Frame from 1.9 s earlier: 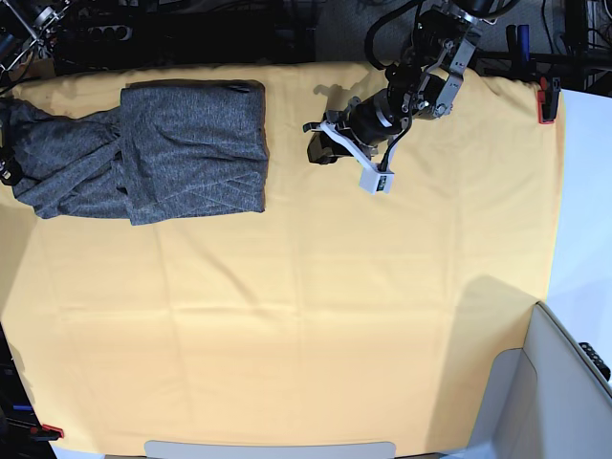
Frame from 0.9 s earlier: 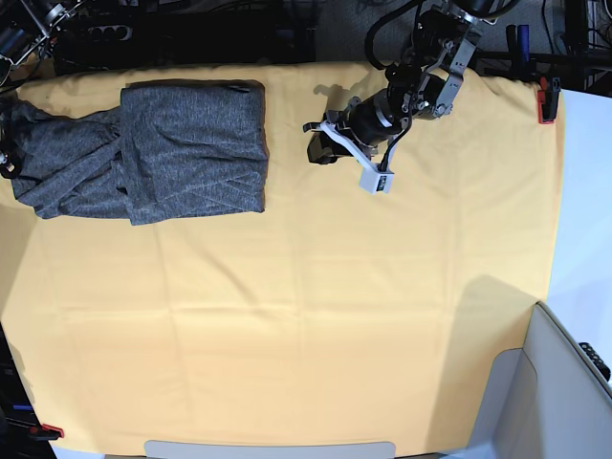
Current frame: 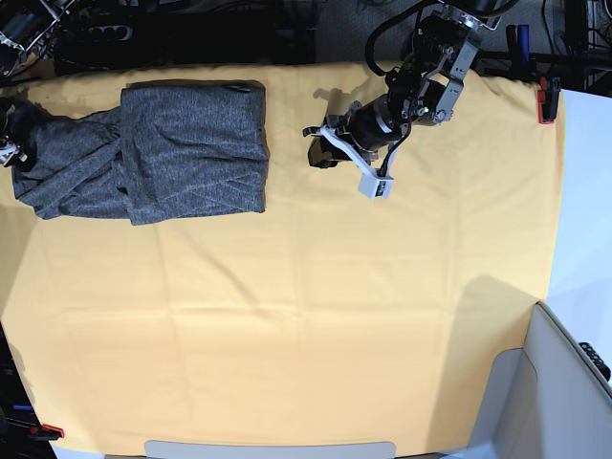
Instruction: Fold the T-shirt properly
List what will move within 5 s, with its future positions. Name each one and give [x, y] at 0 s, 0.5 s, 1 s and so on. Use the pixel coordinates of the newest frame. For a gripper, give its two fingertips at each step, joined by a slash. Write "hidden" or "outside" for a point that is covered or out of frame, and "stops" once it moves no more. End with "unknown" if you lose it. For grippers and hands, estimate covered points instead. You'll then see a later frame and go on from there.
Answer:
grey T-shirt: [150, 154] [151, 154] [153, 154] [163, 154] [181, 153] [191, 154] [197, 155] [204, 153] [211, 148] stops
robot's left gripper: [280, 133]/[275, 133] [280, 133]/[275, 133] [280, 133]/[275, 133] [280, 133]/[275, 132] [280, 133]/[276, 132] [281, 133]/[276, 132] [281, 133]/[276, 133] [281, 133]/[276, 133] [281, 133]/[276, 133] [280, 134]/[276, 133] [248, 100]/[243, 97]
robot's right gripper: [38, 184]/[26, 174] [49, 191]/[37, 181] [54, 189]/[53, 188] [65, 201]/[63, 201] [118, 209]/[116, 209] [181, 221]/[179, 222] [232, 211]/[230, 212] [260, 164]/[258, 165] [291, 136]/[274, 150] [293, 182]/[274, 197] [157, 224]/[157, 224]

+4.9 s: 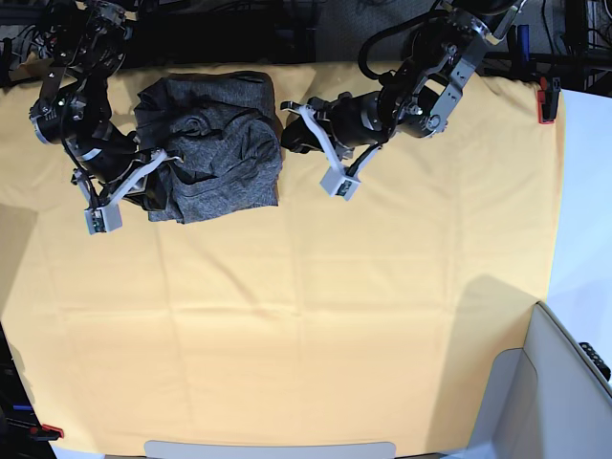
robot's left gripper: [255, 107]/[251, 105] [211, 92]/[207, 88] [200, 131]/[195, 127] [172, 170]/[167, 168] [188, 144]/[183, 142] [179, 92]/[174, 88] [213, 66]/[209, 62] [202, 83]/[197, 79] [204, 111]/[199, 107] [217, 122]/[212, 118] [195, 123]/[190, 120]
robot's right gripper: [168, 224]/[167, 224] [111, 190]/[110, 190] [83, 151]/[83, 151] [115, 148]/[114, 148] [135, 166]/[134, 166] [131, 189]/[131, 189] [118, 188]/[118, 188] [124, 186]/[124, 186] [130, 166]/[129, 167] [139, 171]/[138, 171] [159, 173]/[159, 173]

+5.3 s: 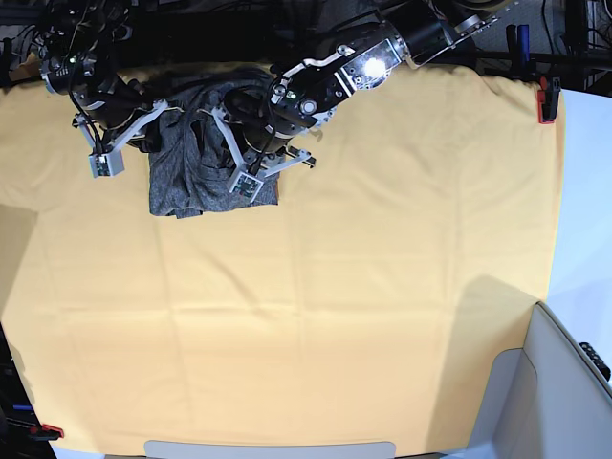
robot's left gripper: [206, 130]/[201, 127] [209, 143]/[204, 139] [231, 167]/[226, 164] [229, 169]/[223, 167] [235, 131]/[229, 128] [209, 106]/[204, 101] [188, 71]/[186, 65] [227, 102]/[217, 95] [255, 106]/[239, 102] [280, 107]/[263, 110] [262, 89]/[245, 88]
robot's right gripper: [160, 165]/[159, 165] [157, 154]/[157, 154] [158, 148]/[157, 148] [153, 174]/[152, 174] [149, 223]/[148, 223] [133, 240]/[132, 240] [85, 181]/[84, 182] [30, 209]/[28, 209] [67, 247]/[50, 241] [111, 246]/[92, 239] [146, 233]/[125, 229]

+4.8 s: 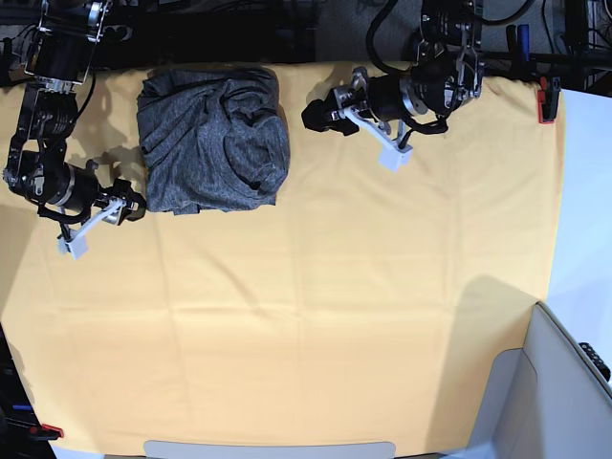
grey T-shirt: [212, 141] [212, 141] [212, 141] [212, 140] [212, 140] [222, 144] [232, 148] [242, 153] [252, 162] [261, 167] [261, 165]
robot's left gripper: [277, 103]/[260, 105] [250, 66]/[232, 62] [245, 58]/[224, 50] [242, 61]/[222, 52] [241, 60]/[225, 53] [240, 57]/[234, 55] [267, 88]/[261, 86] [290, 142]/[284, 141] [303, 184]/[297, 184] [295, 194]/[289, 195] [296, 211]/[290, 211]
robot's right gripper: [143, 230]/[123, 226] [143, 233]/[122, 229] [154, 231]/[134, 227] [179, 233]/[157, 232] [179, 226]/[171, 226] [177, 223]/[174, 223] [175, 210]/[173, 210] [184, 189]/[182, 189] [194, 171]/[192, 171] [223, 160]/[221, 160] [222, 144]/[219, 145]

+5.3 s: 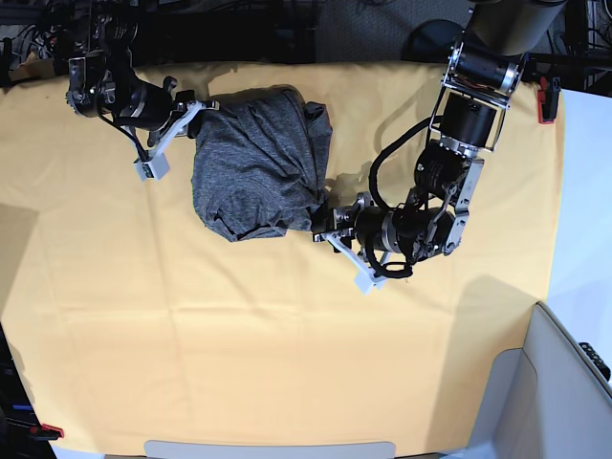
robot's left gripper: [296, 209]/[290, 209] [303, 218]/[286, 218] [304, 230]/[291, 229] [248, 166]/[243, 164] [232, 169]/[226, 168] [275, 194]/[269, 193] [277, 206]/[271, 205] [243, 130]/[237, 129] [239, 121]/[233, 119] [248, 111]/[243, 111] [286, 105]/[281, 104]
robot's right gripper: [212, 146]/[209, 146] [188, 166]/[175, 168] [148, 210]/[135, 209] [199, 209]/[199, 209] [236, 180]/[235, 180] [217, 152]/[217, 153] [204, 226]/[203, 227] [201, 207]/[200, 207] [231, 192]/[231, 192] [235, 147]/[234, 148] [202, 157]/[201, 157]

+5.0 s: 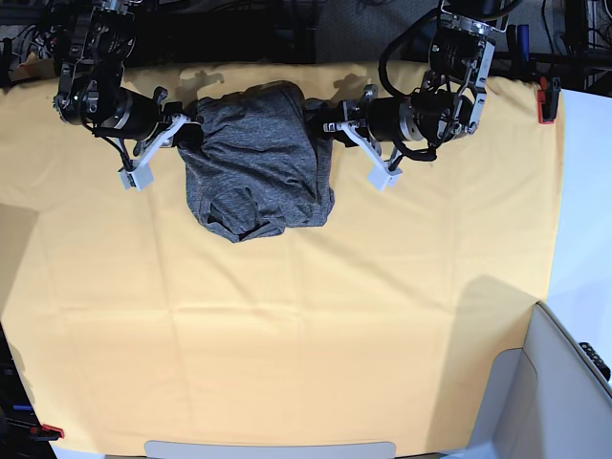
robot's left gripper: [286, 105]/[281, 104] [283, 128]/[277, 127] [214, 78]/[209, 74] [226, 68]/[222, 65] [271, 52]/[267, 50] [313, 58]/[309, 56] [330, 76]/[325, 74] [364, 122]/[359, 121] [436, 42]/[433, 44] [418, 5]/[416, 8] [403, 13]/[400, 14]
robot's right gripper: [202, 157]/[201, 157] [211, 163]/[211, 163] [213, 164]/[212, 164] [218, 162]/[217, 163] [212, 163]/[211, 163] [208, 167]/[207, 167] [202, 195]/[200, 196] [110, 192]/[99, 192] [85, 64]/[74, 64] outside [236, 26]/[230, 25]

